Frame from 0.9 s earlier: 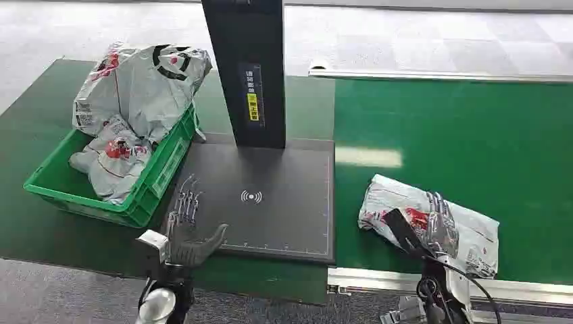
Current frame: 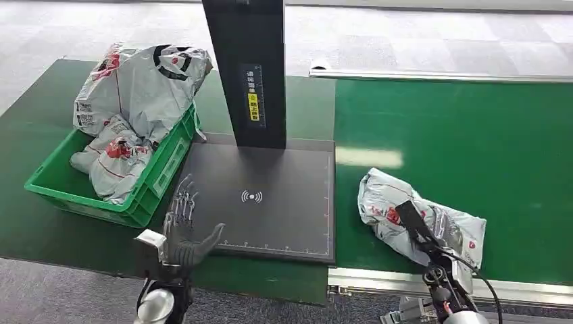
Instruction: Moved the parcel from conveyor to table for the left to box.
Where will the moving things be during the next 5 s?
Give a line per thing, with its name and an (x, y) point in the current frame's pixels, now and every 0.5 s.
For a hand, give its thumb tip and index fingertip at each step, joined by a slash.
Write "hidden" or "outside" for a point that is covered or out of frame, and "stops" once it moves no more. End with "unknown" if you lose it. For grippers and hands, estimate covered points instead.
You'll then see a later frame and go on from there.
white plastic parcel with red print: (419, 222) (414, 192) (372, 149) (308, 163) (267, 181) (266, 194) (270, 192) (271, 190) (271, 185) (267, 181) (217, 147)
left robot hand: (223, 225)/(197, 192) (221, 225)/(193, 191) (199, 209)/(161, 175) (174, 192)/(130, 162) (159, 182)/(111, 154) (181, 190)/(143, 156) (237, 209)/(221, 159) (266, 214)/(268, 164) (272, 207)/(281, 178) (268, 200)/(277, 183) (222, 166)/(225, 147)
right robot hand: (410, 218)/(434, 209) (414, 190)/(430, 184) (383, 153)/(402, 139) (324, 163)/(338, 144) (280, 178)/(288, 148) (281, 189)/(289, 148) (313, 186)/(334, 147) (331, 189)/(358, 151) (334, 193)/(361, 151) (336, 196)/(364, 153) (346, 205)/(376, 165)

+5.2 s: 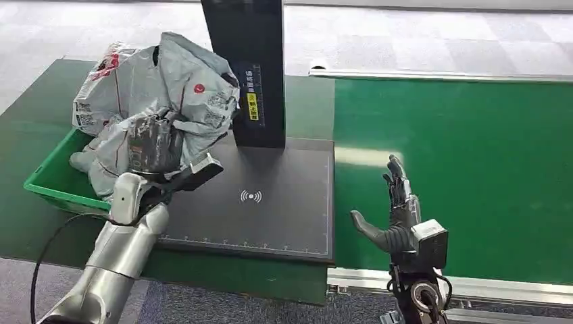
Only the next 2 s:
white plastic parcel with red print: (170, 115) (52, 86) (82, 141) (88, 144) (91, 142)
left robot hand: (182, 134)/(179, 114) (73, 112)/(61, 84) (103, 143)/(98, 124) (109, 145)/(88, 99) (91, 141)/(51, 80)

